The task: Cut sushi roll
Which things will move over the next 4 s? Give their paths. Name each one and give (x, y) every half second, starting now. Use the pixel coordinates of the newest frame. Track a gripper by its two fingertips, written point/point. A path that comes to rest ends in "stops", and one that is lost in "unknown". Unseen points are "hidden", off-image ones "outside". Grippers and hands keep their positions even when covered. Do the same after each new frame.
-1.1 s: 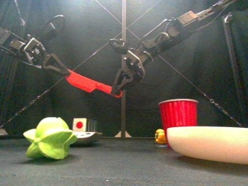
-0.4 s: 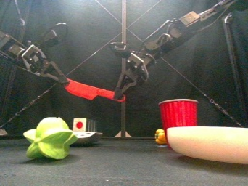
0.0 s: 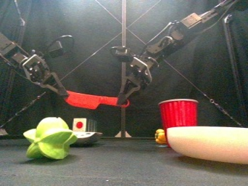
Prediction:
red plastic knife: (94, 101) (96, 106) (100, 113) (98, 114) (97, 117) (97, 121) (97, 125) stops
left gripper: (67, 97)/(69, 96) (70, 104)/(72, 103) (74, 115)/(76, 113) (72, 116)/(74, 115) (71, 120)/(73, 118) (71, 123)/(73, 122) (71, 127)/(73, 126) stops
right gripper: (119, 104)/(122, 103) (121, 109)/(124, 108) (122, 113)/(124, 112) (121, 114)/(123, 113) (120, 117)/(123, 116) (120, 121)/(122, 120) (120, 125)/(122, 124) stops

